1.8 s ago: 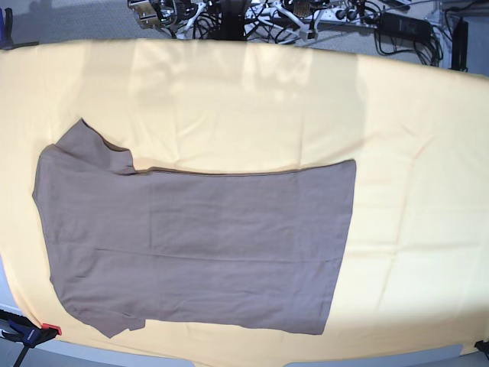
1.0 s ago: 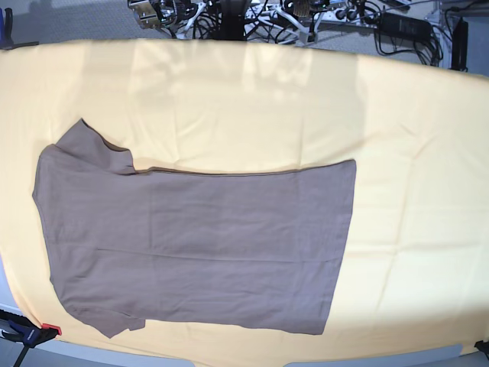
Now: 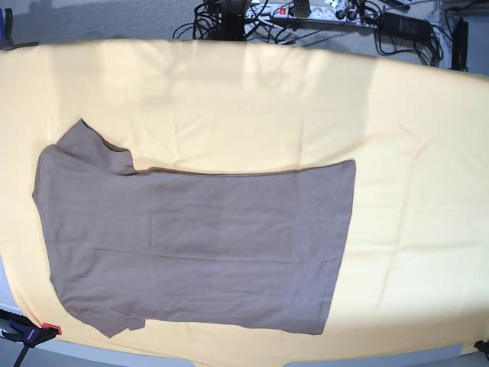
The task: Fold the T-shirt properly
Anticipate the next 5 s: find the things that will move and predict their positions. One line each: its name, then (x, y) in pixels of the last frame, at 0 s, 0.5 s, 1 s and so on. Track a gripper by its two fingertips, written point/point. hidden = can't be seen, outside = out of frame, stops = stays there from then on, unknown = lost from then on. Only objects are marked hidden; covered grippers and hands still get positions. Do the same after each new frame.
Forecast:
gray-brown T-shirt: (187, 242) (187, 242) (187, 242) (187, 242) (187, 242) (187, 243) (186, 245) (191, 240) (199, 219) (203, 187) (206, 154)
robot's left gripper: outside (336, 0)/outside (333, 41)/(333, 41) (353, 130)/(353, 129) (357, 184)/(349, 156) (331, 189)/(327, 173) (332, 189)/(332, 187) (341, 189)/(340, 187) (355, 154)/(355, 151) (367, 95)/(367, 92) (371, 68)/(371, 66)
robot's right gripper: outside outside (130, 36)/(129, 37) (131, 131)/(130, 132) (124, 130)/(103, 149) (108, 125)/(89, 144) (94, 128)/(77, 146) (81, 151)/(79, 152) (84, 108)/(83, 110) (74, 61)/(73, 62) (75, 54)/(73, 56)

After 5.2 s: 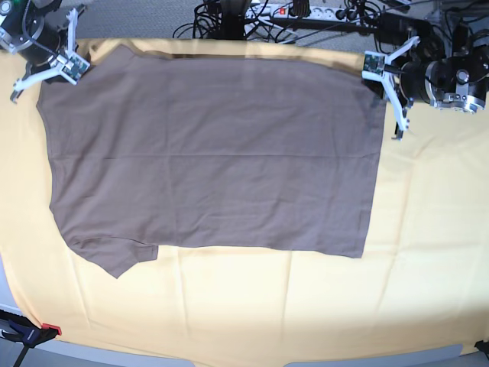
gray-brown T-shirt: (206, 155) (204, 175) (204, 177) (204, 178) (205, 179) (205, 179) (205, 179) (205, 179) (205, 179) (203, 180) (202, 170)
robot's left gripper: (363, 88)/(363, 85) (351, 147)/(351, 145) (355, 164)/(354, 162) (356, 174)/(353, 159) (375, 185)/(371, 156) (380, 167)/(378, 138) (376, 164)/(374, 135) (379, 142)/(382, 114) (367, 148)/(368, 119) (367, 155)/(367, 153) (374, 136)/(374, 133)
robot's right gripper: (78, 77)/(77, 79) (69, 127)/(68, 128) (79, 142)/(78, 144) (80, 155)/(75, 160) (98, 125)/(83, 147) (82, 92)/(69, 114) (61, 103)/(59, 106) (59, 106)/(57, 108) (59, 106)/(58, 108) (59, 106)/(58, 108) (50, 99)/(49, 102)

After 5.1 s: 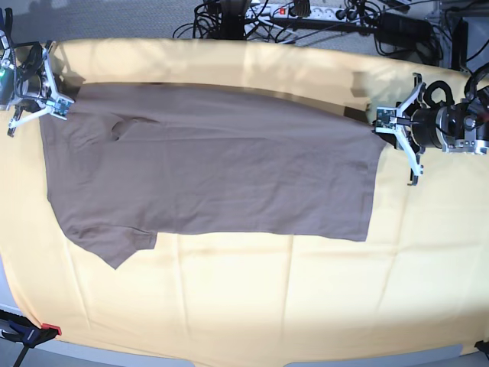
gray-brown T-shirt: (202, 167) (203, 147) (203, 133) (204, 132) (204, 131) (204, 131) (204, 131) (204, 131) (204, 131) (204, 131) (207, 143)
robot's left gripper: (374, 135)/(375, 132) (380, 104)/(380, 102) (377, 93)/(378, 90) (391, 124)/(392, 100) (413, 216)/(400, 202) (380, 199)/(370, 196) (347, 200)/(341, 197) (349, 203)/(348, 203) (345, 203)/(345, 203) (345, 203)/(345, 203) (349, 211)/(348, 210)
robot's right gripper: (52, 91)/(50, 94) (48, 74)/(47, 77) (50, 53)/(48, 56) (53, 63)/(40, 89) (33, 121)/(13, 144) (39, 122)/(19, 145) (48, 125)/(27, 148) (52, 183)/(28, 192) (50, 228)/(37, 221) (89, 216)/(77, 209) (77, 222)/(76, 222)

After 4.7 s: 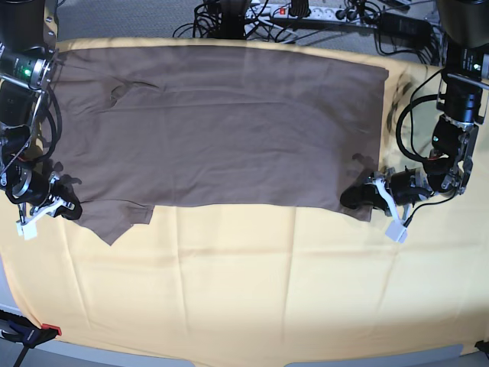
gray-brown T-shirt: (204, 131) (209, 151) (205, 182) (205, 170) (205, 160) (206, 155) (204, 153) (201, 151) stops
robot's left gripper: (345, 204)/(345, 204) (354, 230)/(353, 230) (350, 261)/(350, 261) (352, 237)/(352, 236) (347, 217)/(347, 217) (355, 215)/(355, 215) (353, 194)/(353, 193) (351, 177)/(350, 176) (355, 180)/(346, 172) stops
robot's right gripper: (84, 215)/(81, 214) (73, 235)/(72, 234) (63, 261)/(62, 261) (74, 228)/(73, 227) (72, 211)/(71, 210) (70, 202)/(69, 202) (68, 199)/(67, 200) (69, 200)/(67, 200) (67, 234)/(51, 235) (102, 207)/(83, 212) (107, 210)/(106, 210)

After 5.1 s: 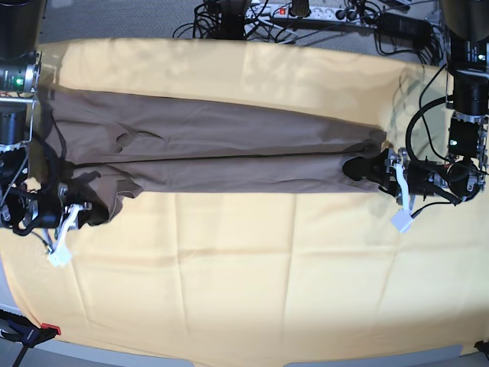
robot's left gripper: (355, 180)/(346, 172) (355, 180)/(346, 172) (367, 191)/(358, 183) (394, 198)/(383, 191) (443, 230)/(433, 226) (427, 184)/(418, 182) (379, 169)/(370, 168) (377, 165)/(367, 165) (372, 166)/(359, 166) (393, 161)/(380, 159) (380, 152)/(368, 150)
robot's right gripper: (108, 221)/(107, 221) (101, 184)/(100, 184) (88, 139)/(87, 140) (72, 145)/(64, 152) (92, 175)/(91, 176) (92, 148)/(91, 149) stops

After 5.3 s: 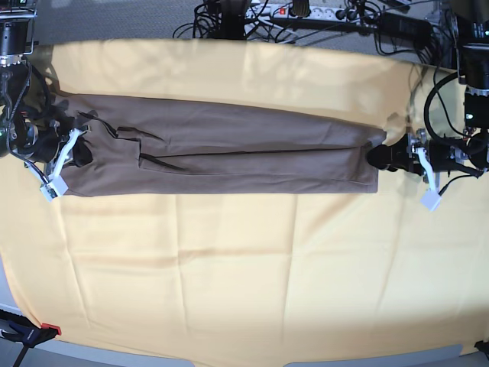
gray-brown T-shirt: (206, 148) (206, 149) (208, 150) (198, 151) (179, 151) (160, 151) (158, 150) (157, 150) (154, 148) stops
robot's left gripper: (376, 154)/(365, 151) (349, 155)/(341, 152) (357, 166)/(356, 166) (331, 175)/(330, 175) (274, 187)/(273, 186) (215, 187)/(214, 186) (210, 183)/(204, 170) (223, 192)/(223, 192) (326, 212)/(326, 211) (372, 212)/(372, 212) (372, 212)/(371, 212)
robot's right gripper: (95, 148)/(94, 149) (95, 148)/(94, 149) (96, 149)/(95, 149) (96, 149)/(95, 149) (96, 149)/(95, 150) (96, 149)/(95, 150) (100, 148)/(92, 152) (97, 181)/(79, 189) (43, 169)/(27, 164) (73, 151)/(65, 147) (53, 154)/(52, 154)

